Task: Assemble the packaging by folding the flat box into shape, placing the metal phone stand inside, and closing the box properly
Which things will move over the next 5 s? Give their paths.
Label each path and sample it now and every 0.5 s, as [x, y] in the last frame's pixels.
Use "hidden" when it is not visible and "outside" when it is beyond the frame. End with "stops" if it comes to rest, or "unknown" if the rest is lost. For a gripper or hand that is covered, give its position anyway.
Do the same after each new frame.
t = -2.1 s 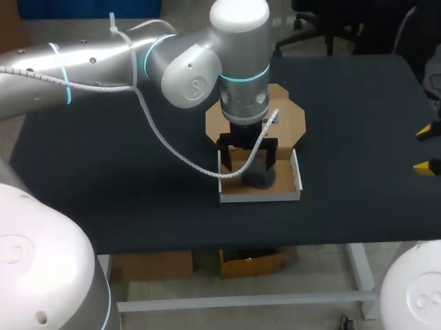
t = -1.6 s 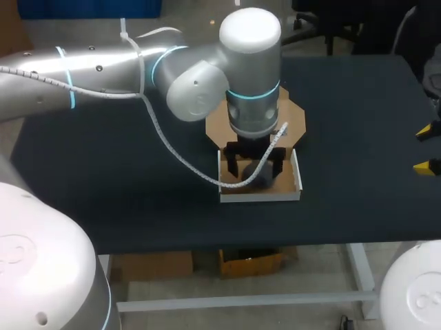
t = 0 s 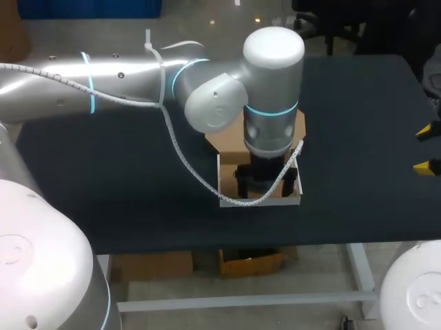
cardboard box: [257, 148] [257, 155] stops
metal phone stand: [259, 177] [259, 186] stops
robot's left gripper: [264, 193] [263, 203] [266, 205] [263, 191] [245, 178] [235, 174] [233, 172] [213, 162] [198, 156] [196, 146] [195, 138]
robot's right gripper: [422, 149] [422, 149] [422, 149] [422, 149] [422, 149] [422, 149] [422, 149] [417, 134] [409, 120] [397, 108] [388, 100]

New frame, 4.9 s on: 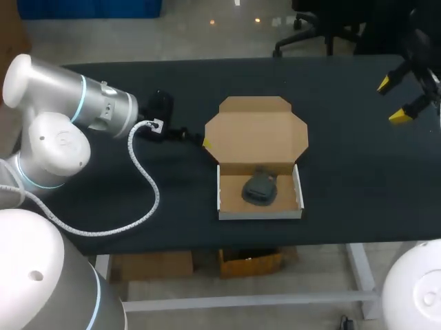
robot's left gripper: [194, 139] [196, 137] [198, 137] [200, 135] [208, 135] [213, 134] [216, 135] [219, 136] [221, 137] stops
robot's right gripper: [390, 102] [382, 97] [374, 92] [368, 88] [361, 85] [355, 81] [349, 77] [345, 73] [341, 71] stops

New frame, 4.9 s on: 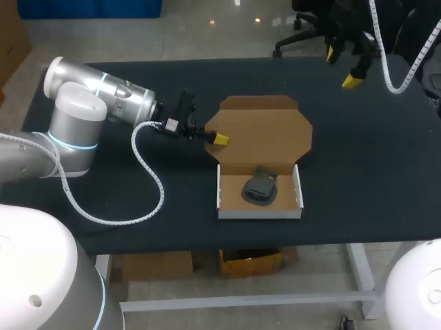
cardboard box: [259, 157] [259, 159] [259, 159] [259, 160] [260, 164] [259, 168] [258, 169] [258, 170] stops
robot's left gripper: [223, 138] [223, 139] [223, 140] [223, 140] [223, 143] [222, 145] [221, 146] [220, 146] [220, 147] stops
robot's right gripper: [339, 69] [339, 69] [337, 65] [322, 58] [310, 58] [308, 57] [304, 57] [300, 57] [299, 58] [298, 59] [296, 58]

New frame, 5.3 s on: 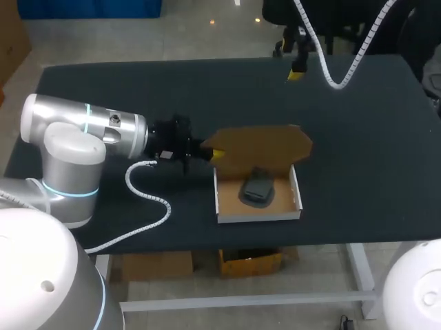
robot's right gripper: [290, 60] [276, 70] [266, 76] [259, 87] [258, 103] [256, 109] [255, 114] [257, 117] [258, 121] [258, 124] [257, 126]

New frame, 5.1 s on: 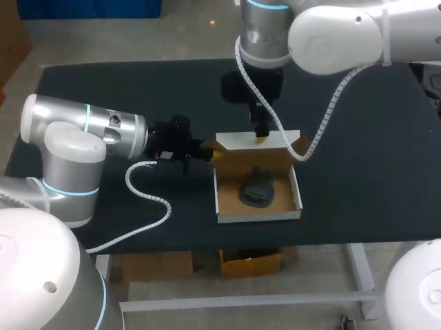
cardboard box: [257, 175] [257, 175] [257, 174] [257, 173] [257, 174] [258, 175] [258, 175] [258, 175] [258, 180] [258, 184] [258, 187]
robot's left gripper: [219, 150] [219, 150] [218, 150] [218, 150] [219, 150] [219, 150] [219, 150] [219, 150] [220, 153] [221, 157] [221, 161]
robot's right gripper: [257, 127] [256, 129] [253, 130] [252, 130] [253, 122] [266, 101] [269, 93] [274, 94] [283, 96] [292, 106] [290, 113]

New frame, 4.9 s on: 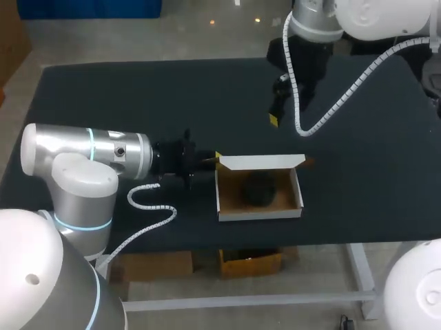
robot's left gripper: [221, 160] [222, 163] [222, 164] [222, 168] [222, 169] [223, 171] [224, 173] [223, 173] [221, 171] [211, 173] [199, 175]
robot's right gripper: [292, 111] [289, 114] [295, 127] [296, 141] [295, 147] [302, 159] [302, 167] [303, 171] [304, 173] stops

